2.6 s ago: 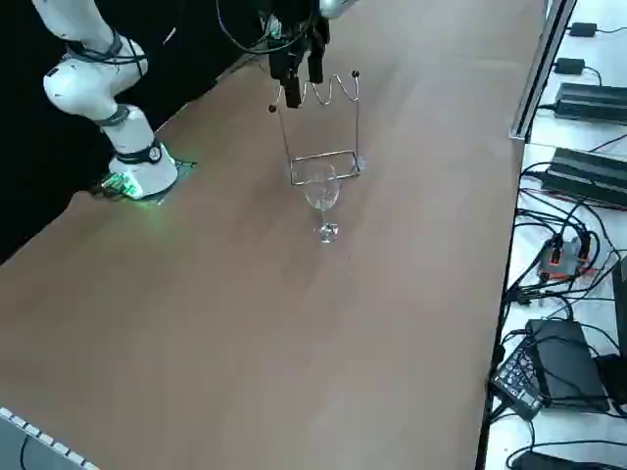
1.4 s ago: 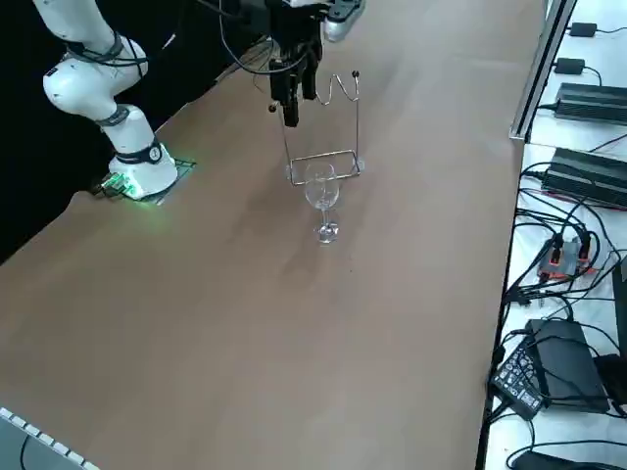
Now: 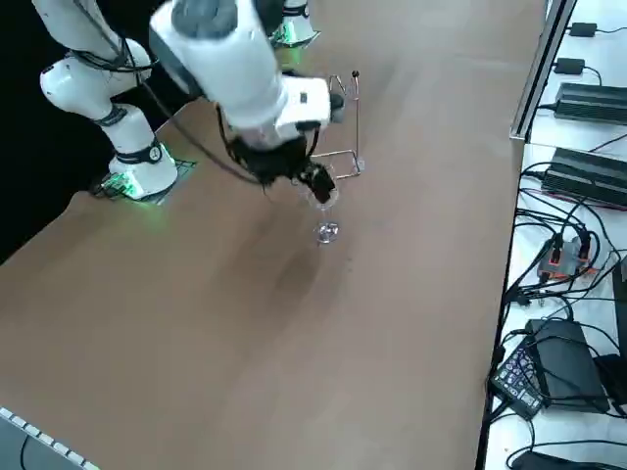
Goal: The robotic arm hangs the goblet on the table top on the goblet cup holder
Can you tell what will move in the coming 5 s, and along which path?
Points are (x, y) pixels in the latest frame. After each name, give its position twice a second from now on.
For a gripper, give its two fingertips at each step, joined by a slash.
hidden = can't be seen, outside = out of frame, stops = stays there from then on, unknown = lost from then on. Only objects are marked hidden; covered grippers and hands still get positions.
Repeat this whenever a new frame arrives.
black robot gripper: (324, 201)/(330, 183) (331, 221)/(331, 200) (338, 241)/(332, 218) (344, 247)/(334, 225) (349, 240)/(337, 221) (344, 241)/(332, 221) (340, 243)/(326, 223) (339, 243)/(325, 223) (342, 241)/(327, 221) (345, 238)/(330, 219) (347, 236)/(331, 217)

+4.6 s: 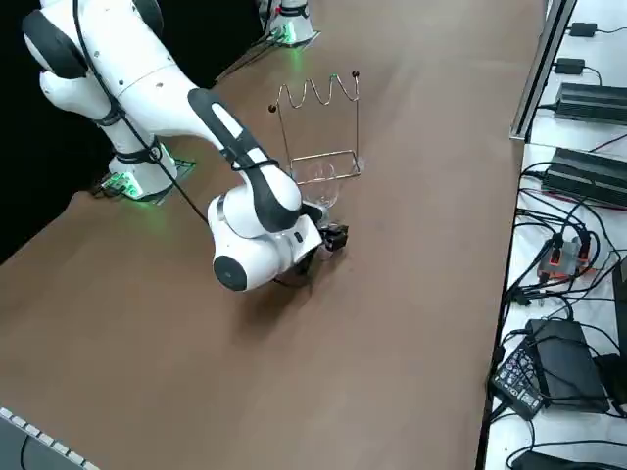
clear glass goblet: (322, 201) (322, 201) (322, 201) (322, 201) (325, 202) (327, 203) (328, 204) (328, 206) (335, 204) (344, 200) (357, 189)
black robot gripper: (346, 237)/(330, 218) (347, 235)/(331, 217) (348, 234)/(332, 216) (350, 232)/(333, 214) (346, 231)/(334, 218) (343, 230)/(335, 222) (342, 232)/(335, 224) (342, 234)/(336, 227) (347, 232)/(342, 225) (354, 230)/(350, 223) (359, 227)/(357, 220)

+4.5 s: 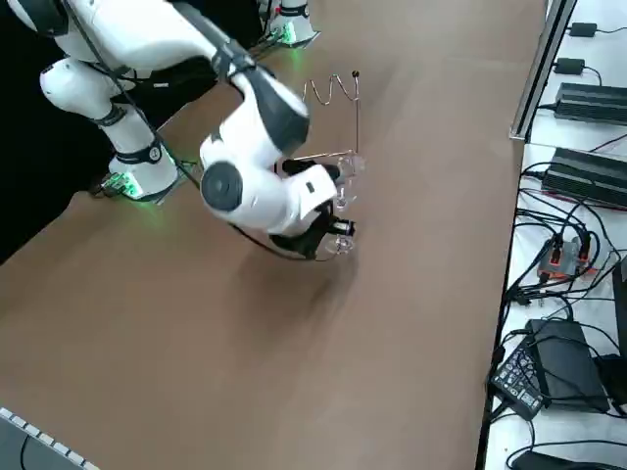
clear glass goblet: (344, 200) (357, 189) (369, 178) (371, 169) (372, 160) (357, 152) (337, 145) (337, 138) (336, 131) stops
black robot gripper: (354, 230)/(350, 223) (359, 227)/(357, 220) (363, 224)/(364, 216) (353, 207)/(354, 199) (343, 189)/(344, 181) (323, 168)/(325, 159) (301, 145)/(305, 137) (304, 128)/(310, 121) (307, 111)/(315, 106) (314, 106)/(322, 102) (320, 104)/(328, 100)

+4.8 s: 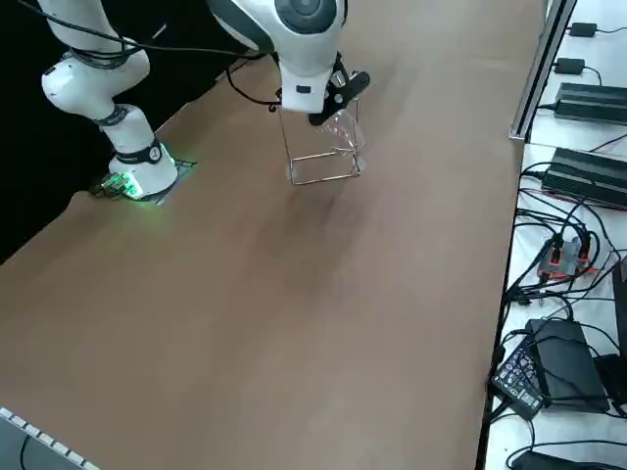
clear glass goblet: (337, 127) (338, 127) (339, 126) (343, 127) (348, 130) (353, 133) (351, 130) stops
black robot gripper: (317, 104)/(325, 100) (323, 104)/(330, 100) (328, 104)/(335, 101) (332, 105)/(340, 102) (337, 108)/(344, 105) (341, 111)/(349, 108) (340, 107)/(348, 104) stops

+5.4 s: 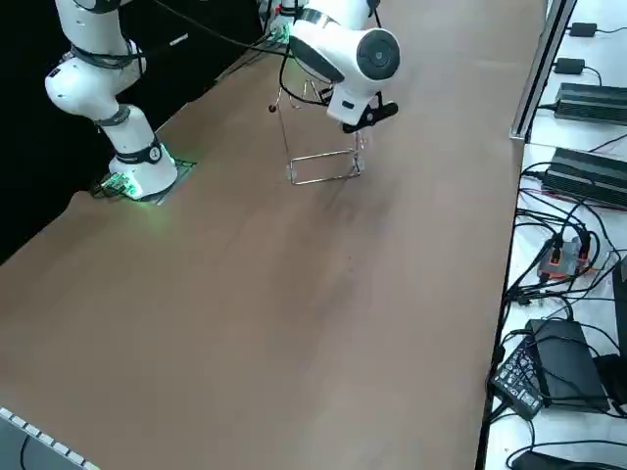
black robot gripper: (339, 107)/(347, 104) (339, 105)/(347, 102) (339, 103)/(347, 100) (338, 103)/(346, 100) (337, 104)/(345, 101) (331, 106)/(350, 99) (328, 108)/(355, 97) (333, 110)/(362, 96) (340, 121)/(368, 103) (347, 133)/(373, 110) (346, 139)/(370, 114)

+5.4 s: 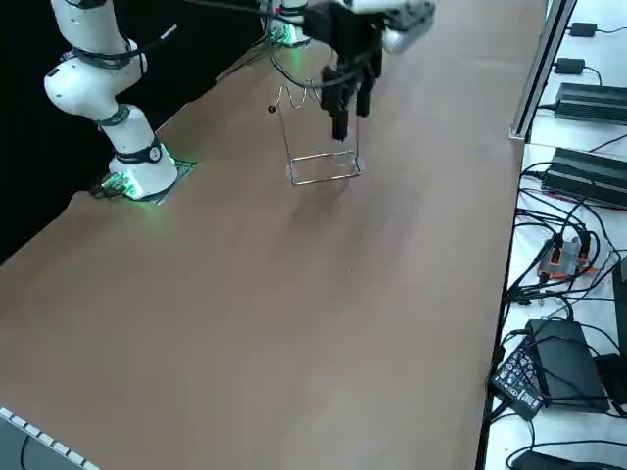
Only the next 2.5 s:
black robot gripper: (339, 139)/(362, 116) (314, 109)/(340, 85) (297, 94)/(324, 69) (287, 93)/(314, 69) (280, 92)/(307, 69) (279, 92)/(307, 69)

